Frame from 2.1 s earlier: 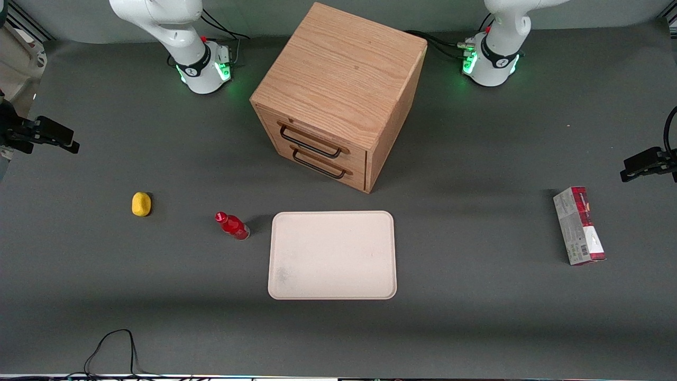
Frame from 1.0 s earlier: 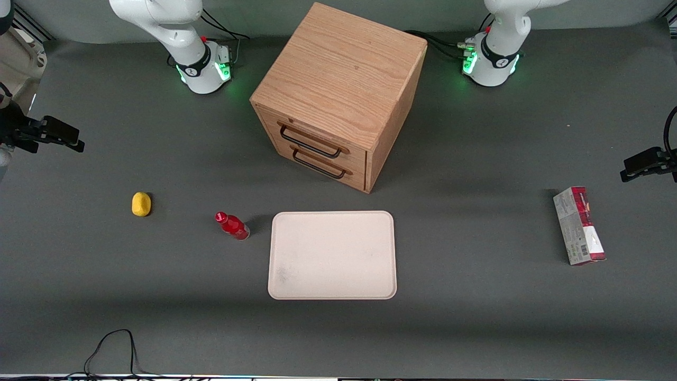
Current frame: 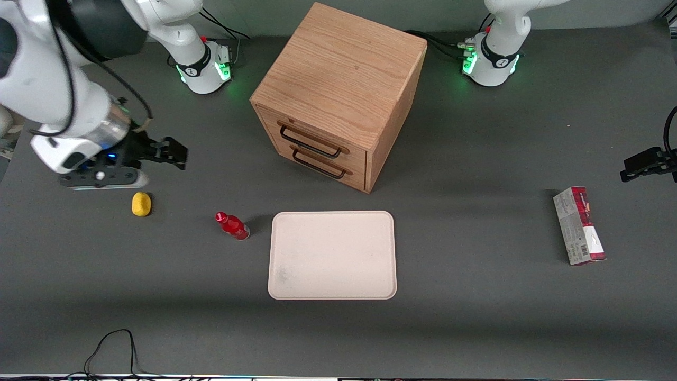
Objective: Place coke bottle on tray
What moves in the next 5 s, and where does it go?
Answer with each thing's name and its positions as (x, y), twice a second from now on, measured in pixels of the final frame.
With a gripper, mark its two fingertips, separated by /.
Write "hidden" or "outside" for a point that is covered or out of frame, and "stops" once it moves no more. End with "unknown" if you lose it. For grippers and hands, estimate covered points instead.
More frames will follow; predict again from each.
gripper: (142, 168)/(182, 166) (169, 177)/(208, 175) (166, 184)/(204, 182) (168, 194)/(207, 192) (183, 212)/(219, 210) (202, 225)/(235, 223) (211, 224)/(241, 222) (211, 223)/(241, 221) (219, 223)/(236, 222) (222, 223)/(232, 223) (206, 217)/(218, 216)

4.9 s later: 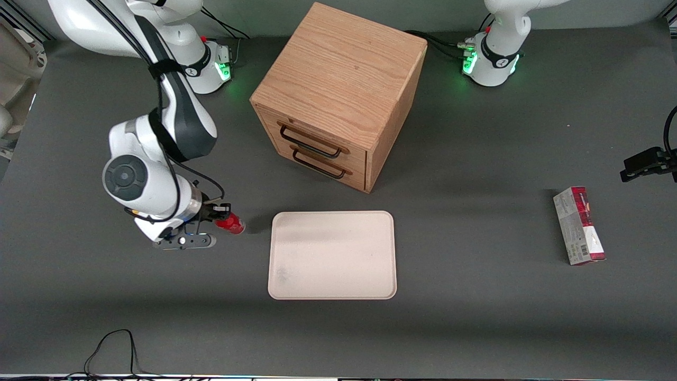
red coke bottle: (228, 222) (206, 207) (210, 206) (240, 214) (268, 225) (273, 245) (280, 256) stops
gripper: (212, 219)/(223, 218) (184, 201)/(197, 201) (178, 195)/(192, 194) (227, 210)/(240, 210) (247, 215)/(260, 215) (258, 239)/(270, 239) (269, 252)/(281, 252) (272, 258)/(283, 258) (267, 259)/(287, 259) (250, 245)/(284, 246) (210, 191)/(250, 192)

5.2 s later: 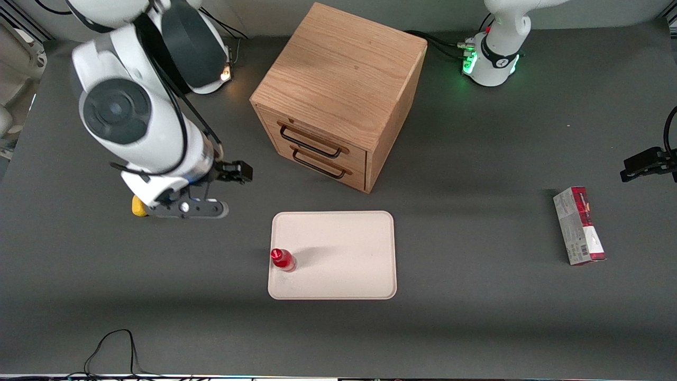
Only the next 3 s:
gripper: (198, 176)/(240, 178) (161, 158)/(206, 158) (78, 160)/(123, 159) (52, 153)/(96, 153) (43, 150)/(86, 150) (43, 149)/(86, 149) (37, 148)/(80, 149)

